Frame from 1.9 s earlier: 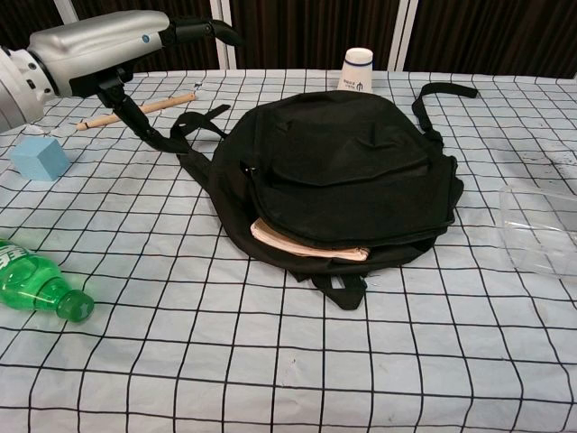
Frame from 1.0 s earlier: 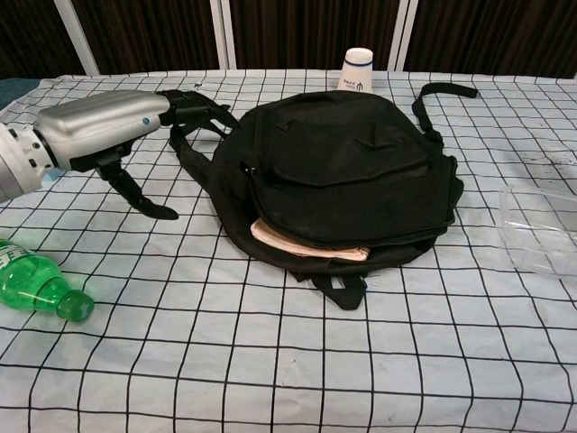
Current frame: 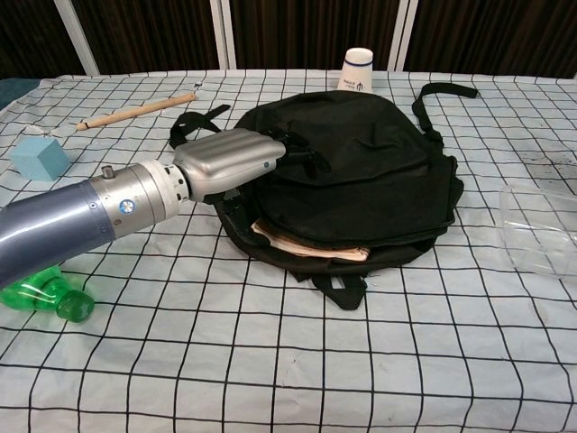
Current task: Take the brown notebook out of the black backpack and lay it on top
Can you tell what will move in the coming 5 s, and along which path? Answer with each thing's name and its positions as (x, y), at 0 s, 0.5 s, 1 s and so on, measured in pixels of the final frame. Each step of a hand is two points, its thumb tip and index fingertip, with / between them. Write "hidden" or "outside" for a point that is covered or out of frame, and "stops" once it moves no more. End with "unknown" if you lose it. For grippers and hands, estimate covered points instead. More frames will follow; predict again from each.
black backpack: (330, 182) (330, 182) (330, 182) (330, 182) (329, 182) (323, 180) (315, 180) (313, 180) (313, 176) stops
brown spiral notebook: (328, 209) (328, 209) (328, 209) (328, 209) (328, 209) (322, 209) (314, 209) stops
left robot hand: (269, 243)/(328, 171) (303, 232)/(353, 174) (317, 211)/(347, 176) (332, 187)/(349, 166) (321, 158)/(330, 133) (278, 128)/(286, 106) (268, 128)/(277, 108) (286, 123)/(294, 106) (290, 112)/(297, 96) (291, 105)/(298, 89) (290, 102)/(298, 85)
right robot hand: outside outside outside outside outside outside (575, 167)/(513, 83) (485, 222)/(414, 136) (410, 230)/(358, 160) (386, 230)/(345, 168) (374, 233)/(337, 178)

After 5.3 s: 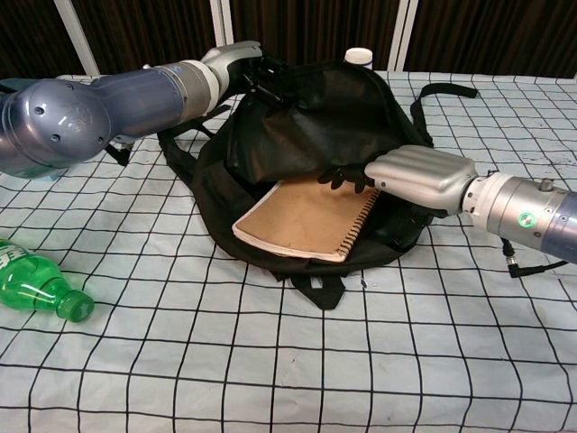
black backpack: (313, 171) (313, 170) (313, 169) (313, 167) (317, 165) (322, 172) (323, 178) (324, 185) stops
brown spiral notebook: (312, 209) (310, 205) (308, 199) (310, 182) (346, 143) (428, 87) (504, 42) (575, 0) (490, 56) (390, 124) (347, 180)
left robot hand: (289, 102)/(297, 85) (290, 100)/(297, 82) (290, 97)/(298, 78) (285, 92)/(294, 74) (279, 90)/(288, 72) (286, 99)/(294, 80) (282, 124)/(303, 85) (275, 153)/(312, 89) (182, 114)/(226, 44) (118, 70)/(155, 5) (116, 67)/(149, 3)
right robot hand: (366, 234)/(331, 187) (353, 229)/(324, 197) (341, 223)/(318, 205) (331, 187)/(321, 162) (378, 141)/(372, 111) (480, 62)/(473, 35) outside outside outside (387, 117)/(375, 86) (373, 182)/(354, 138)

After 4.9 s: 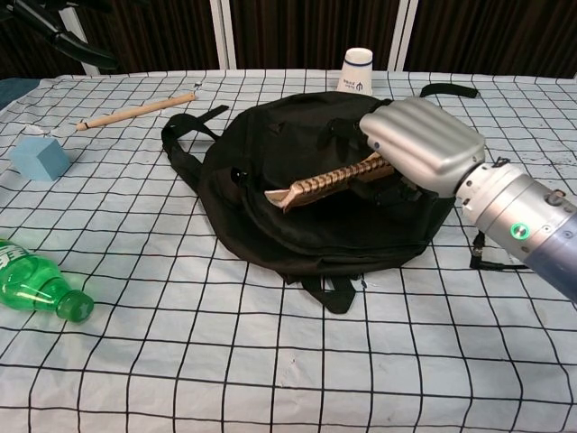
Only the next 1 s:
brown spiral notebook: (343, 175) (360, 200) (360, 200)
right robot hand: (351, 183)/(340, 153) (460, 176)/(410, 77) outside

